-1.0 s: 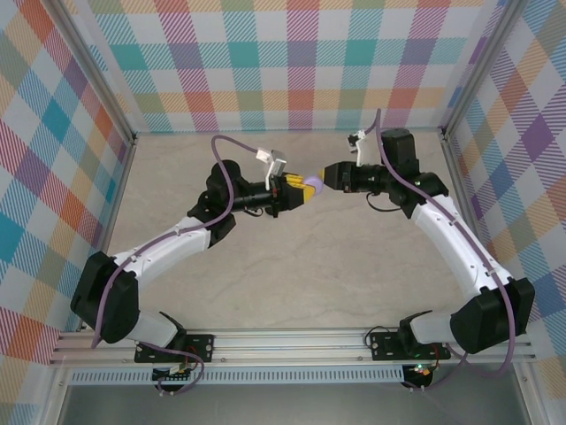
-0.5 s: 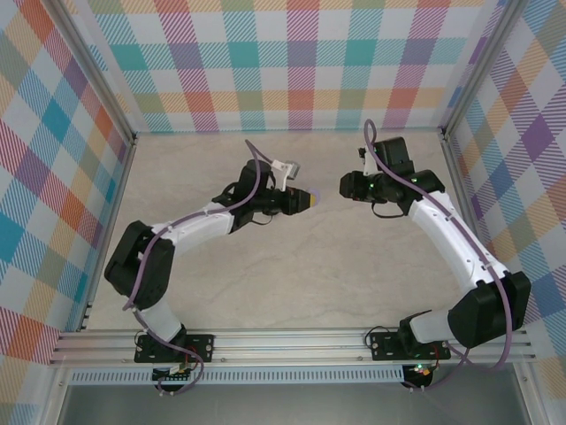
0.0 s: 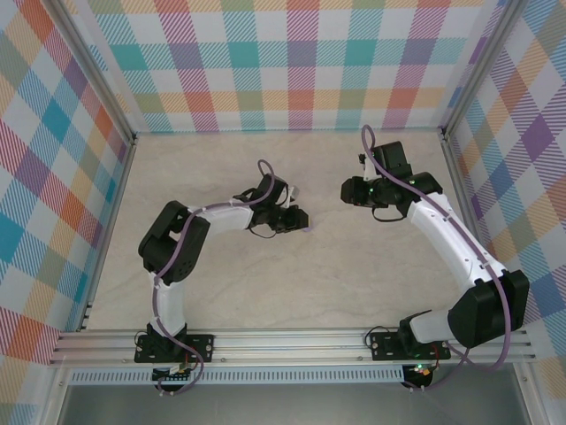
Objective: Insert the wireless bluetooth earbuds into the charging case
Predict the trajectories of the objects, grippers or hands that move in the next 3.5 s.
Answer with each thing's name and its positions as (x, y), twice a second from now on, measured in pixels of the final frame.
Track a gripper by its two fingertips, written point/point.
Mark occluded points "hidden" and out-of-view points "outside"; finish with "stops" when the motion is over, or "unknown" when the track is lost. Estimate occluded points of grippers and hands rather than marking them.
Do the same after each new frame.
robot's left gripper: (305, 227)/(308, 225) (300, 231)/(306, 229) (284, 231)/(300, 229) (242, 206)/(263, 207) (188, 203)/(216, 203) (179, 205)/(210, 203) (188, 214)/(217, 214) (185, 210)/(214, 209)
robot's right gripper: (344, 193)/(354, 195) (343, 193)/(354, 195) (348, 198)/(363, 200) (370, 204)/(394, 208) (378, 203)/(401, 207) (375, 204)/(399, 205) (369, 208)/(398, 206) (370, 205)/(399, 204)

